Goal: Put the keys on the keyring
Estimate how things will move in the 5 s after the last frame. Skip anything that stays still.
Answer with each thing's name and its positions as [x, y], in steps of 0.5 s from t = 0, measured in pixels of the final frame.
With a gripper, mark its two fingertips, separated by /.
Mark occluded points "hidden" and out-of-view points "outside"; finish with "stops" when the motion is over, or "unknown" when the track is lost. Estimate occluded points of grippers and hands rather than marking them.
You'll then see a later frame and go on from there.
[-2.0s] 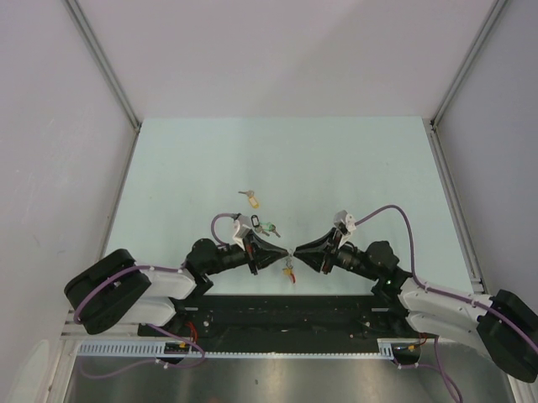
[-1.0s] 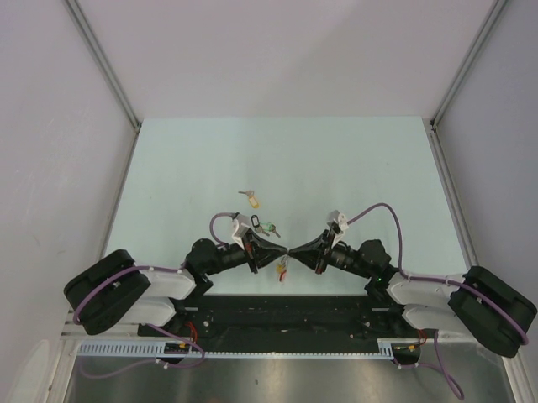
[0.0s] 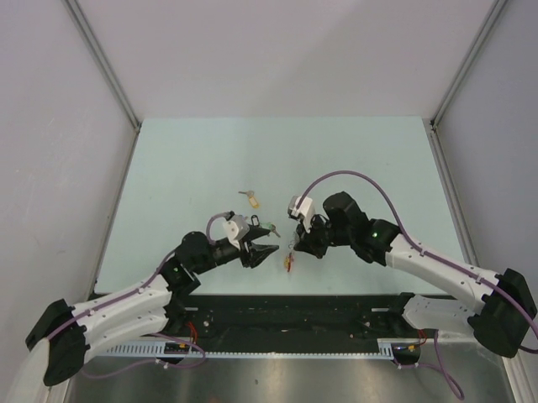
metal keyring holder: [291, 250] [289, 255] [288, 259] [288, 260] [288, 256] [276, 261] [250, 233] [230, 226] [221, 229] [215, 232] [216, 230]
red-tagged key: [289, 264] [286, 267] [283, 270] [282, 270] [286, 273] [285, 277] [255, 249] [241, 234] [234, 237] [227, 244] [225, 244]
yellow-tagged key: [287, 262] [283, 266] [280, 269] [280, 271] [283, 274] [281, 272] [251, 249] [238, 234] [229, 235] [221, 239] [219, 238]
robot's left gripper: [270, 232]/[278, 246] [280, 247]/[284, 261] [291, 255]/[292, 263] [290, 257]/[291, 262] [290, 258]/[290, 258] [279, 254]/[279, 254] [252, 229]/[252, 229] [224, 223]/[224, 223] [213, 219]/[213, 219] stops
robot's right gripper: [295, 246]/[295, 246] [295, 255]/[295, 255] [294, 260]/[294, 260] [294, 261]/[294, 261] [294, 263]/[295, 255] [299, 226]/[311, 210] [283, 221]/[294, 211] [265, 226]/[273, 217] [259, 225]/[265, 218] [259, 224]/[261, 221] [257, 226]/[260, 221]

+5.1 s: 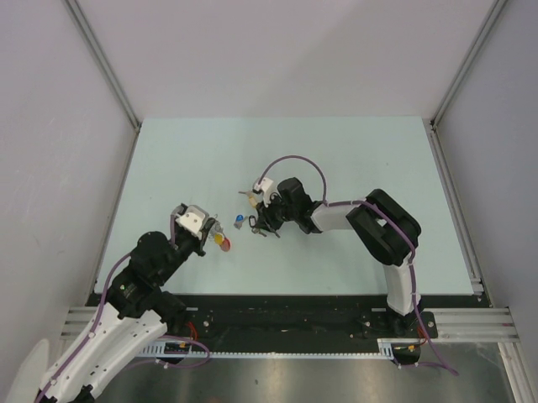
black-tagged key: [256, 226] [246, 231] [274, 232] [293, 237] [303, 244] [304, 248] [303, 249] [303, 250] [303, 253] [302, 253] [298, 249]
robot's right gripper: [256, 225]/[259, 221] [254, 229]/[254, 229] [274, 236]/[274, 236] [313, 222]/[313, 222] [313, 231]/[313, 231] [298, 246]/[301, 242] [298, 244]/[302, 240] [297, 250]/[300, 247] [295, 247]/[300, 243] [294, 262]/[302, 255] [273, 243]/[281, 236]

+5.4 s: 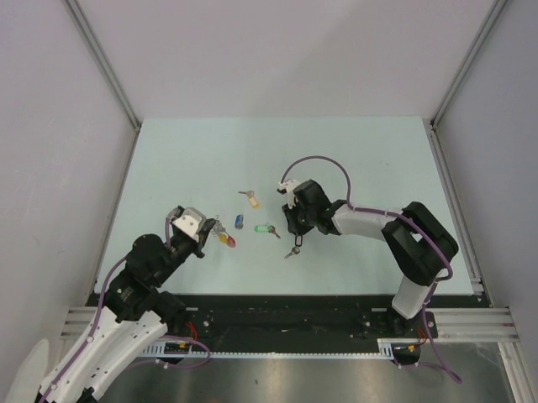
metal keyring holder: [218, 228] [218, 228] [218, 228] [219, 228] [219, 228] [219, 228] [219, 229] [222, 230] [247, 242] [260, 246] [265, 246]
red-tagged key: [230, 241] [229, 241] [229, 242] [230, 242] [230, 243] [230, 243] [231, 243] [233, 244] [255, 259] [265, 264] [269, 264]
yellow-tagged key: [223, 237] [222, 237] [222, 238] [224, 238] [224, 238] [223, 238] [224, 239] [227, 240] [249, 253] [260, 258] [264, 257]
black-tagged key: [296, 246] [298, 251] [300, 256] [301, 260] [300, 260] [300, 260] [300, 260] [301, 259] [299, 245] [295, 240] [288, 241]
robot's left gripper: [215, 220]/[215, 220] [215, 220]/[215, 220] [215, 220]/[215, 220] [216, 220]/[216, 220] [216, 220]/[216, 220] [216, 221]/[216, 221] [216, 221]/[216, 221] [218, 221]/[218, 221] [243, 234]/[243, 234] [265, 241]/[265, 241] [271, 238]/[271, 238]
robot's right gripper: [290, 229]/[292, 228] [293, 232]/[295, 231] [304, 250]/[306, 249] [301, 255]/[305, 252] [299, 258]/[304, 254] [300, 258]/[302, 256] [300, 259]/[302, 257] [303, 257]/[303, 257] [299, 243]/[299, 243] [290, 234]/[290, 234] [283, 239]/[283, 239]

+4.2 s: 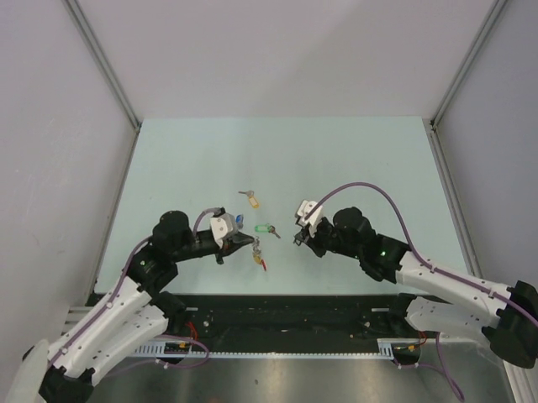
metal keyring holder: [256, 247] [261, 246] [266, 246] [271, 245] stops
red-tagged key: [263, 264] [267, 264] [270, 264] stops
yellow-tagged key: [257, 258] [261, 257] [266, 257] stops
black-tagged key: [298, 240] [292, 240] [286, 241] [280, 241] stops
robot's left gripper: [253, 239]/[253, 239] [268, 240]/[268, 240] [271, 237]/[271, 237] stops
robot's right gripper: [296, 236]/[296, 236] [287, 237]/[287, 237] [282, 237]/[282, 237] stops

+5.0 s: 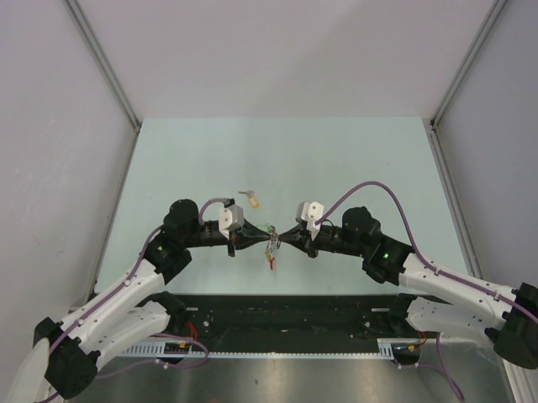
red-tagged key: [272, 263] [274, 264] [276, 264] [281, 265] [282, 269] [281, 269] [279, 266] [278, 262] [281, 262] [282, 260] [291, 263]
yellow-tagged key: [268, 256] [270, 257] [272, 258] [275, 260] [276, 264] [276, 263] [274, 261] [272, 255] [274, 254] [275, 255] [282, 260]
robot's left gripper: [270, 237]/[270, 237] [271, 237]/[271, 237] [273, 240]/[273, 240] [274, 244]/[274, 244] [275, 248]/[275, 248] [275, 248]/[275, 248] [276, 240]/[276, 240] [274, 235]/[274, 235] [274, 234]/[274, 234] [274, 232]/[275, 235] [266, 222]/[270, 232]

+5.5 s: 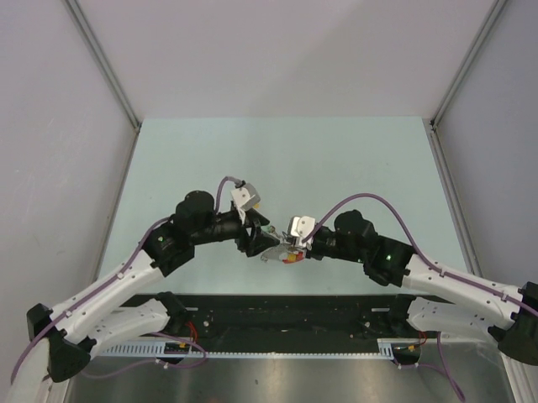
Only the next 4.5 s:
metal keyring holder: [276, 253] [280, 252] [281, 251] [283, 248] [282, 246] [273, 242] [275, 239] [280, 239] [277, 238] [273, 236]
red-tagged key: [295, 257] [295, 261] [297, 258] [296, 256] [292, 258] [281, 257] [283, 255] [285, 258] [283, 256] [281, 255]
yellow-tagged key: [290, 258] [289, 259] [291, 257] [290, 255] [287, 255] [276, 254] [277, 251] [280, 253] [278, 252] [276, 250]
robot's left gripper: [269, 222]/[279, 240] [277, 230]/[287, 238] [282, 233]/[288, 238] [283, 237]/[286, 239] [282, 236]/[282, 236] [273, 229]/[273, 229] [277, 227]/[277, 227] [280, 228]/[280, 228] [275, 223]/[275, 223] [271, 220]/[271, 220]
robot's right gripper: [287, 239]/[287, 239] [287, 236]/[287, 236] [288, 236]/[288, 236] [288, 236]/[288, 236] [288, 233]/[288, 233] [281, 230]/[281, 230] [284, 230]/[286, 227] [283, 229]/[284, 226] [282, 229]/[282, 229] [276, 228]/[276, 228]

